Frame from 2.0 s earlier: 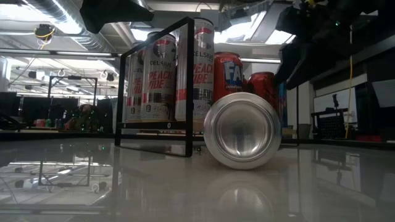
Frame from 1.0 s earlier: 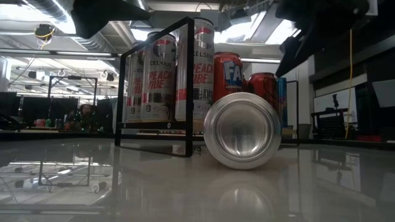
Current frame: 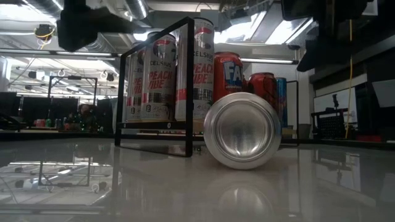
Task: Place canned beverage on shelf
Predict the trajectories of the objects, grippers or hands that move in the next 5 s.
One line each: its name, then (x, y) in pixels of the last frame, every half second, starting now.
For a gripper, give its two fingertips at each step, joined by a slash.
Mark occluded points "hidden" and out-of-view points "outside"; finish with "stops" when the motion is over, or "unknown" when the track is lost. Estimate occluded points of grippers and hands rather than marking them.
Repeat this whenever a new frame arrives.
red Fanta can: (241, 131) (241, 131) (263, 131) (291, 132) (301, 132) (300, 132) (311, 132) (343, 133) (340, 133) (330, 80) (317, 18)
left gripper: (135, 28)/(123, 0) (174, 97)/(200, 30) (228, 102)/(267, 41) (248, 76)/(280, 21) (252, 74)/(284, 23) (245, 88)/(281, 41) (240, 97)/(280, 52) (238, 100)/(281, 54) (238, 99)/(279, 54) outside outside
right gripper: (302, 67)/(298, 71) (312, 86)/(300, 95) (309, 86)/(295, 93) (298, 80)/(299, 94) (287, 85)/(312, 102) (277, 98)/(331, 113) (281, 115)/(344, 122) (307, 136)/(349, 125) (313, 139)/(346, 126) (309, 77)/(338, 72) (300, 2)/(323, 9)

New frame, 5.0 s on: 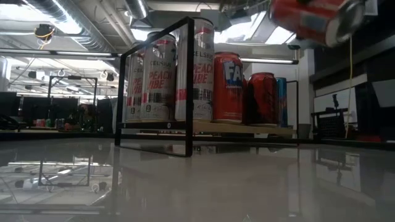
red Fanta can: (317, 18) (312, 28) (303, 35) (303, 52) (309, 58) (304, 63) (314, 74) (312, 101) (308, 107) (307, 109) (307, 111)
left gripper: outside (119, 11)/(108, 0) (111, 36)/(102, 23) (107, 57)/(98, 44) (107, 61)/(99, 49) stops
right gripper: (300, 2)/(323, 9) (296, 13)/(317, 22) (291, 19)/(307, 31) (295, 38)/(308, 49) (302, 48)/(315, 57) (297, 58)/(310, 65) (304, 73)/(318, 78) (299, 102)/(315, 103) (293, 109)/(311, 109) (292, 112)/(310, 111) (293, 113)/(310, 113)

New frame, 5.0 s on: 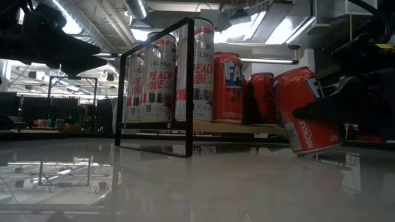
red Fanta can: (307, 111) (309, 110) (322, 112) stops
right gripper: (293, 113)/(310, 113) (296, 112)/(313, 112) (310, 125)/(321, 120) (317, 107)/(324, 106) (339, 91)/(328, 93) (358, 77)/(321, 78) (367, 75)/(301, 68) (362, 83)/(298, 76) (356, 92)/(295, 85) (351, 98)/(292, 91) (349, 98)/(295, 91)

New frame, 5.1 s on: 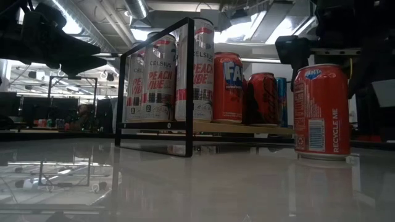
red Fanta can: (322, 112) (309, 107) (297, 101) (283, 96) (269, 90) (258, 87) (255, 91) (254, 92) stops
right gripper: (348, 98)/(295, 91) (333, 93)/(287, 87) (319, 88)/(279, 82) (300, 82)/(273, 78) (278, 75)/(267, 74) (260, 71)/(262, 73) (256, 78)/(257, 79) (254, 80)/(255, 82) (254, 79)/(252, 80) (252, 76)/(247, 75) (249, 67)/(241, 60)

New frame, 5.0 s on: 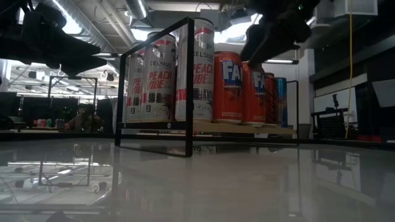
right gripper: (249, 67)/(241, 60) (260, 31)/(248, 32) outside outside outside (307, 33)/(314, 35) (329, 51)/(334, 48) (326, 57)/(333, 51) (322, 59)/(330, 52) stops

